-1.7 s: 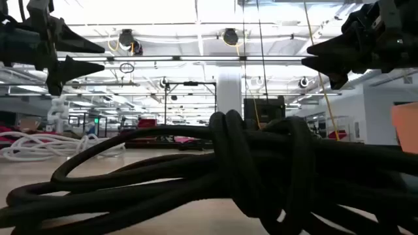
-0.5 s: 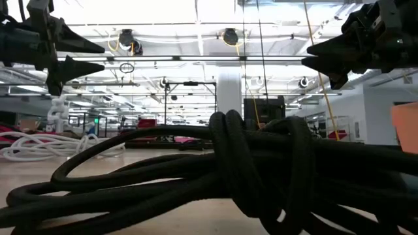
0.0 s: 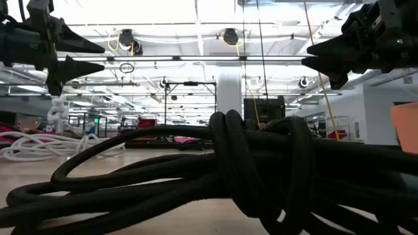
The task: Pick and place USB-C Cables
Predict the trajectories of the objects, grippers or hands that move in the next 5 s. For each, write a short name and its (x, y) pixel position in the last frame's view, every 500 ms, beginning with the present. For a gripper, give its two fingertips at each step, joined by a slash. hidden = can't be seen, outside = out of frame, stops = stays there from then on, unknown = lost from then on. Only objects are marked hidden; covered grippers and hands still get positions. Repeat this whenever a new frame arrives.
robot's left gripper: (105, 67)/(105, 51) (105, 67)/(105, 51) (105, 67)/(105, 51) (105, 67)/(105, 51) (105, 67)/(105, 51) (105, 66)/(104, 49) (109, 52)/(107, 34) (113, 46)/(114, 30) (129, 57)/(130, 42) (116, 97)/(119, 81) (87, 116)/(92, 103)

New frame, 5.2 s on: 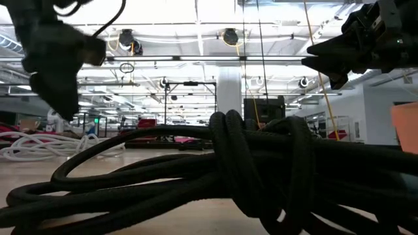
white coiled cable: (57, 146) (60, 144) (60, 144) (82, 128) (135, 94) (188, 61) (242, 27) (249, 23) (256, 18) (262, 15) (266, 12)
robot's left gripper: (70, 124)/(76, 117) (64, 149)/(68, 151) (68, 155)/(68, 156) (94, 136)/(94, 136) (180, 58)/(181, 56) (229, 28)/(230, 26) (254, 29)/(255, 27) (271, 15)/(273, 12) (271, 13)/(272, 10) (271, 10)/(273, 7) (278, 10)/(280, 7)
robot's right gripper: (310, 70)/(305, 79) (310, 70)/(305, 79) (310, 70)/(305, 79) (310, 70)/(305, 79) (308, 55)/(304, 65) (317, 14)/(311, 28) (316, 15)/(310, 30) outside/(315, 12) outside/(299, 2) outside/(288, 25) outside/(278, 13)

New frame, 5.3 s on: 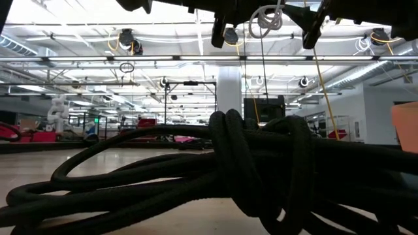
white coiled cable: (268, 11) (268, 12) (272, 13) (293, 19) (348, 27) (389, 41) (399, 66) (407, 91) (409, 99) hidden hidden
robot's left gripper: (281, 5)/(282, 2) (282, 6)/(283, 3) (281, 8)/outside (265, 19)/outside (239, 30)/(250, 11) (224, 48)/(236, 31) (221, 48)/(233, 32) (221, 48)/(233, 32) (219, 51)/(231, 35) (219, 51)/(232, 36) (199, 83)/(212, 76)
robot's right gripper: outside/(275, 17) outside/(274, 4) outside/(275, 2) (284, 12)/(284, 13) (310, 12)/(310, 14) (383, 46)/(384, 48) (406, 45)/(406, 48) outside outside outside (358, 23)/(361, 59)

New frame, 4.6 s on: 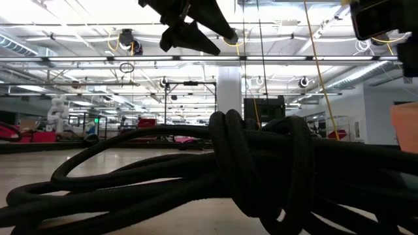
robot's left gripper: (220, 53)/(232, 38) (185, 96)/(197, 92) (158, 111)/(166, 105) outside/(0, 78) outside outside outside (191, 33)/(193, 30) outside outside outside
robot's right gripper: (407, 49)/(415, 83) (348, 21)/(349, 55) (340, 42)/(340, 71) (343, 47)/(341, 74) (342, 46)/(341, 74) (341, 46)/(340, 73) (340, 43)/(338, 71) (300, 2)/(293, 32) outside outside outside

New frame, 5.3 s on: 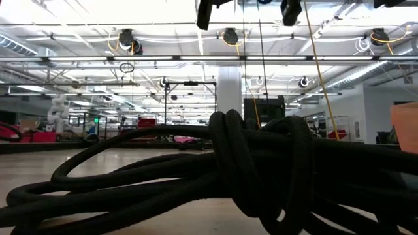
black braided cable bundle: (235, 178) (235, 178) (235, 178) (235, 178) (235, 178) (235, 178) (235, 178) (235, 178) (243, 175) (253, 172) (262, 166)
robot's left gripper: outside outside (254, 24)/(257, 16) (239, 38)/(242, 29) (166, 37)/(161, 14) (104, 46)/outside (104, 59)/outside (93, 49)/outside (143, 99)/(66, 70) (157, 163)/(50, 173) (177, 176)/(143, 193)
robot's right gripper: outside outside/(291, 8) outside outside outside outside outside outside outside outside outside

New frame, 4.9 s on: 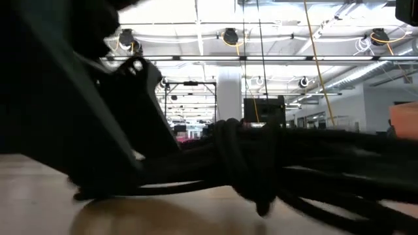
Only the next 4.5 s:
black braided cable bundle: (261, 170) (265, 149) (189, 13) hidden hidden (221, 1) hidden hidden hidden hidden
robot's left gripper: (177, 164)/(127, 177) (168, 185)/(161, 189) (188, 11)/(187, 9) outside outside outside outside outside outside outside
robot's right gripper: outside outside outside outside (301, 35)/(312, 73) (278, 7)/(282, 38) outside outside outside outside

